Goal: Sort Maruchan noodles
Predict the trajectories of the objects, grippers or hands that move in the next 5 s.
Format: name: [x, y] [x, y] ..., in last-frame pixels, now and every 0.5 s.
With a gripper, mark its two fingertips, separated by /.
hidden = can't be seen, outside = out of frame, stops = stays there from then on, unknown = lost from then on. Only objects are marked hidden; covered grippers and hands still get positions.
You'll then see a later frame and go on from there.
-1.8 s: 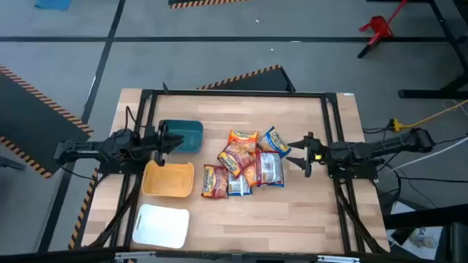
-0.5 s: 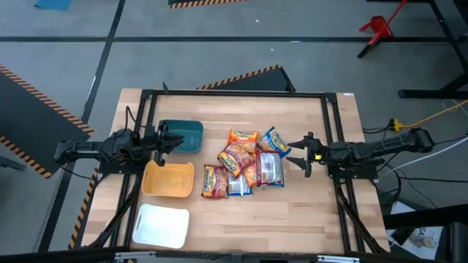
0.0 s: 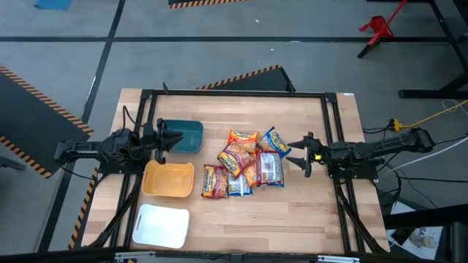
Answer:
robot's left gripper: [183, 134]/[183, 137] [177, 122]/[177, 124] [170, 114]/[170, 116] [159, 105]/[158, 107] [199, 111]/[199, 115] [247, 137]/[246, 147] [256, 150]/[255, 162] [256, 151]/[257, 163] [255, 162]/[261, 167] [256, 161]/[263, 164] [258, 161]/[265, 163]
robot's right gripper: [286, 158]/[287, 146] [286, 155]/[287, 143] [288, 152]/[288, 142] [289, 143]/[291, 134] [287, 144]/[291, 135] [287, 148]/[292, 138] [286, 151]/[291, 141] [285, 153]/[290, 143] stops

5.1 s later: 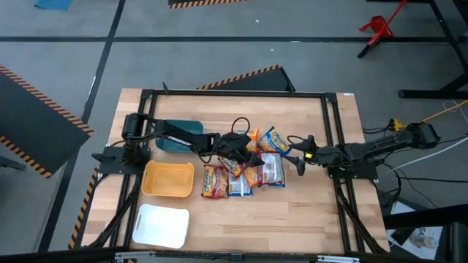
red noodle packet with white label: [271, 168] [271, 168] [267, 169] [261, 169] [259, 169] [261, 169] [257, 174] [235, 200] [201, 223] [168, 228] [163, 223]
robot's left gripper: [258, 161]/[265, 163] [258, 161]/[264, 163] [258, 161]/[264, 164] [258, 161]/[264, 164] [258, 161]/[264, 163] [260, 162]/[264, 163] [261, 161]/[264, 162] [254, 181]/[254, 182] [209, 221]/[207, 224] [172, 224]/[169, 230] [167, 217]/[162, 224]
robot's right gripper: [284, 157]/[288, 147] [280, 160]/[284, 148] [273, 163]/[276, 151] [267, 163]/[270, 151] [265, 161]/[268, 148] [265, 159]/[268, 146] [274, 152]/[278, 139] [280, 147]/[285, 134] stops

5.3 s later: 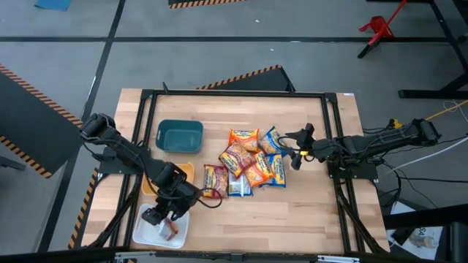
red noodle packet with white label: [164, 226] [161, 225] [161, 225] [161, 225] [160, 224] [160, 224] [161, 224] [172, 224] [182, 224] [186, 226] [186, 229]
white plastic bin: [161, 226] [161, 226] [161, 226] [161, 226] [161, 226] [161, 226] [162, 226] [169, 227] [175, 228] [179, 229] [182, 231]
robot's left gripper: [165, 218]/[159, 224] [160, 212]/[155, 218] [172, 201]/[168, 208] [172, 207]/[168, 214] [170, 209]/[165, 217] [168, 213]/[167, 213] [164, 213]/[164, 213] [181, 217]/[181, 217] [185, 219]/[185, 219] [195, 224]/[195, 224] [192, 228]/[192, 228]

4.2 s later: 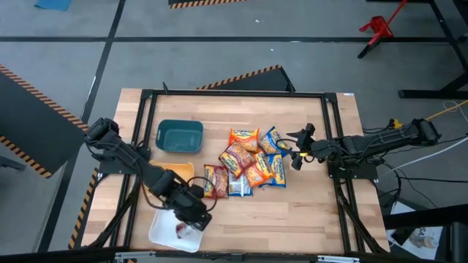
red noodle packet with white label: [186, 224] [186, 227] [185, 230] [183, 232] [175, 230] [168, 228] stops
robot's left gripper: [195, 223]/[195, 223] [193, 226]/[193, 226] [188, 227]/[188, 227] [171, 220]/[177, 222] [155, 221]/[162, 223] [147, 218]/[154, 219] [169, 200]/[174, 201] [212, 146]/[216, 152] [225, 133]/[229, 141] [230, 144]/[234, 151] [233, 152]/[236, 157]
robot's right gripper: [281, 148]/[286, 135] [281, 148]/[286, 135] [281, 148]/[286, 135] [281, 149]/[286, 136] [281, 149]/[286, 136] [281, 149]/[286, 136] [281, 149]/[286, 136] [280, 150]/[285, 138] [278, 153]/[282, 141] [274, 156]/[278, 144] [268, 163]/[270, 150]

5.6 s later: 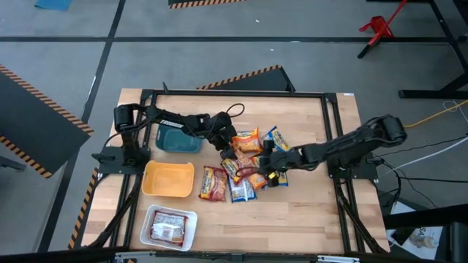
red and yellow noodle packet: [239, 165] [238, 166] [237, 166] [236, 166] [235, 165] [233, 164] [232, 162] [233, 159] [235, 151] [244, 139] [253, 129]
blue noodle packet with white label: [242, 186] [242, 186] [241, 185] [240, 185] [239, 184] [236, 184] [234, 182] stops
robot's left gripper: [235, 153]/[238, 159] [235, 152]/[238, 158] [236, 152]/[239, 157] [236, 151]/[239, 157] [237, 152]/[240, 157] [238, 154]/[241, 160] [239, 153]/[242, 159] [237, 147]/[241, 149] [236, 139]/[239, 139] [243, 128]/[246, 124] [244, 120]/[247, 114]
robot's right gripper: [254, 171]/[253, 157] [252, 171]/[249, 159] [248, 174]/[243, 162] [247, 173]/[241, 162] [243, 173]/[238, 163] [238, 175]/[232, 165] [236, 168]/[234, 164] [236, 164]/[235, 161] [238, 154]/[237, 151] [253, 140]/[252, 136] [260, 132]/[259, 129]

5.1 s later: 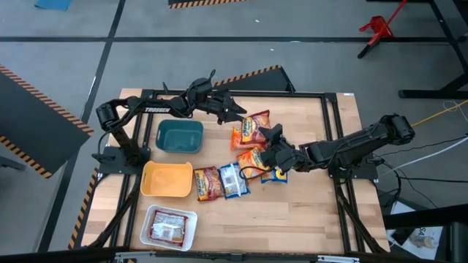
red and yellow noodle packet: [255, 127] [263, 118] [258, 121] [257, 122] [252, 125] [252, 124] [252, 123] [250, 118] [249, 115] [237, 155] [210, 213]
robot's left gripper: [244, 119]/[247, 113] [245, 119]/[248, 113] [250, 115]/[251, 109] [252, 120]/[254, 113] [254, 128]/[256, 122] [255, 128]/[256, 123] [254, 124]/[255, 120] [254, 119]/[255, 115] [253, 115]/[253, 112] [241, 161]/[240, 159] [205, 226]/[204, 226]
robot's right gripper: [261, 131]/[260, 128] [268, 123]/[268, 120] [263, 125]/[263, 122] [261, 125]/[261, 122] [257, 127]/[257, 124] [257, 127]/[257, 124] [255, 130]/[255, 125] [256, 132]/[256, 121] [261, 128]/[263, 117] [277, 127]/[280, 114] [275, 135]/[277, 122]

